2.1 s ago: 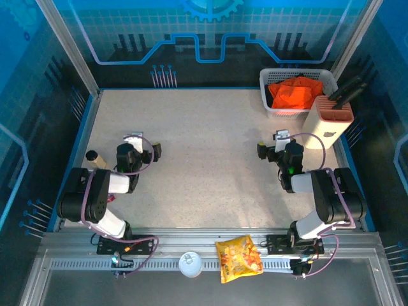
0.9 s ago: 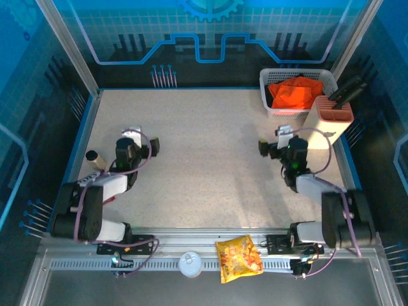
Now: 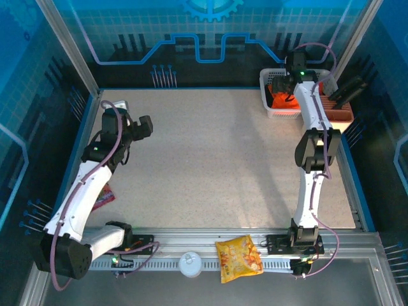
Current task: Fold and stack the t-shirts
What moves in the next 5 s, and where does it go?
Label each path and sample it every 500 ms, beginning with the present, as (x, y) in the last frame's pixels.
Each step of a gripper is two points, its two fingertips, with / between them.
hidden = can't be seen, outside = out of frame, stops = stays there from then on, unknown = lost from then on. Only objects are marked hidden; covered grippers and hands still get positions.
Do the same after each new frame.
orange t-shirt: (295, 94) (295, 94) (281, 83) (263, 81) (245, 118) (250, 144) (249, 154) (237, 158) (219, 164) (199, 171) (195, 170)
robot's left gripper: (120, 126)/(145, 121) (122, 128)/(147, 122) (123, 126)/(148, 120) (128, 122)/(152, 118) (137, 128)/(159, 126) (162, 154)/(184, 154) (196, 164)/(217, 164) (210, 166)/(210, 166) (178, 177)/(178, 177) (161, 183)/(161, 183) (152, 175)/(152, 174)
robot's right gripper: (277, 88)/(296, 89) (285, 101)/(290, 101) (299, 64)/(299, 64) (271, 48)/(272, 48) (233, 112)/(234, 112) (256, 170)/(257, 170) (264, 195)/(279, 202) (267, 187)/(288, 198) (261, 146)/(280, 155) (219, 173)/(231, 173) (255, 169)/(256, 170)

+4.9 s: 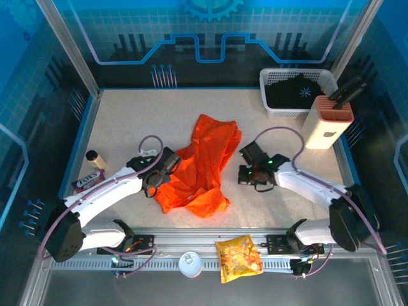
orange t-shirt: (196, 170) (192, 170) (192, 170) (193, 169) (205, 166) (205, 170) (204, 171) (199, 169) (187, 160) stops
robot's left gripper: (155, 176)/(155, 176) (152, 179)/(152, 179) (154, 178)/(154, 178) (154, 178)/(154, 178) (155, 178)/(156, 178) (157, 180)/(162, 179) (171, 152)/(194, 149) (186, 159)/(186, 159) (159, 162)/(173, 159) (147, 163)/(165, 157) (152, 150)/(168, 144)
robot's right gripper: (244, 178)/(244, 178) (224, 168)/(240, 168) (215, 204)/(229, 203) (224, 195)/(225, 195) (273, 183)/(274, 183) (249, 186)/(271, 190) (222, 149)/(236, 150) (224, 141)/(224, 141) (196, 108)/(207, 108) (188, 154)/(201, 150) (186, 163)/(197, 161)

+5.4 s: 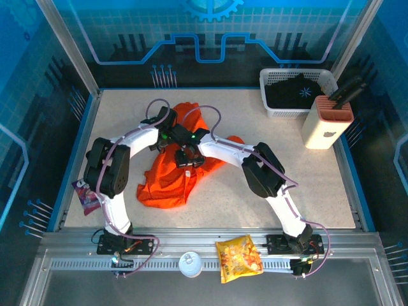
orange t-shirt: (185, 158) (198, 161) (212, 164) (220, 165) (221, 163) (222, 161) (222, 161) (222, 154) (221, 144) stops
robot's left gripper: (155, 144)/(168, 139) (158, 145)/(159, 145) (151, 155)/(153, 154) (148, 164)/(169, 159) (153, 160)/(168, 157) (161, 142)/(161, 142) (141, 156)/(161, 152) (154, 149)/(155, 149) (163, 112)/(164, 112) (160, 133)/(179, 131) (148, 142)/(163, 138)
robot's right gripper: (181, 164)/(192, 162) (197, 159)/(198, 159) (250, 163)/(251, 163) (267, 147)/(274, 148) (225, 183)/(243, 178) (210, 214)/(223, 206) (207, 219)/(217, 209) (220, 208)/(221, 208) (253, 175)/(253, 175) stops

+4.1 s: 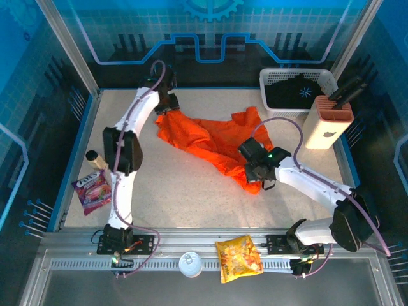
orange t-shirt: (221, 142) (221, 142) (221, 142) (222, 142) (222, 141) (210, 157) (206, 164) (206, 161) (209, 151) (210, 146) (210, 145)
robot's left gripper: (164, 112)/(174, 109) (153, 134)/(172, 132) (150, 143)/(164, 139) (159, 140)/(159, 140) (153, 124)/(153, 124) (139, 166)/(139, 166) (125, 178)/(135, 173) (143, 172)/(154, 165) (157, 172)/(166, 168) (160, 160)/(174, 155) (154, 169)/(170, 164)
robot's right gripper: (257, 173)/(257, 173) (256, 173)/(257, 173) (255, 173)/(255, 173) (256, 176)/(256, 176) (249, 175)/(250, 175) (234, 207)/(235, 206) (230, 207)/(244, 205) (245, 166)/(249, 167) (245, 145)/(248, 146) (244, 139)/(254, 141) (249, 190)/(260, 196)

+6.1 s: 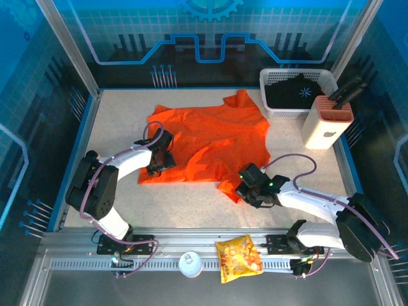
orange t-shirt: (210, 145) (215, 151) (219, 159) (219, 160) (216, 163) stops
robot's left gripper: (156, 169)/(169, 165) (161, 170)/(161, 170) (148, 175)/(163, 169) (160, 157)/(172, 154) (161, 169)/(172, 166) (151, 158)/(171, 152) (144, 127)/(155, 122) (146, 130)/(156, 126) (148, 130)/(155, 127) (153, 130)/(154, 129) (152, 129)/(152, 129)
robot's right gripper: (241, 194)/(242, 194) (266, 203)/(266, 203) (266, 210)/(275, 216) (269, 152)/(279, 159) (259, 137)/(263, 139) (249, 142)/(252, 144) (245, 140)/(248, 141) (247, 149)/(249, 150) (247, 150)/(248, 150) (247, 152)/(247, 152) (247, 138)/(247, 139)

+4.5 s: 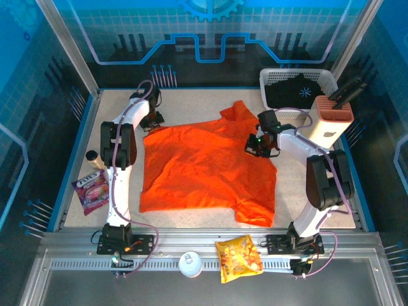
orange t-shirt: (214, 166) (214, 164) (212, 163) (208, 159) (208, 160) (208, 161) (208, 161) (208, 161) (208, 161) (208, 159) (207, 154)
robot's left gripper: (153, 130)/(154, 129) (152, 129)/(152, 129) (142, 128)/(142, 128) (144, 113)/(151, 107) (154, 127)/(169, 119) (158, 166)/(172, 160) (155, 178)/(169, 171) (154, 158)/(172, 151) (153, 140)/(157, 138) (156, 128)/(159, 127) (157, 121)/(162, 119)
robot's right gripper: (247, 152)/(247, 152) (247, 139)/(247, 139) (247, 137)/(248, 137) (242, 136)/(242, 137) (236, 95)/(238, 97) (232, 115)/(232, 116) (232, 114)/(232, 114) (230, 108)/(231, 108) (240, 130)/(240, 130) (239, 146)/(240, 146) (241, 136)/(241, 136)

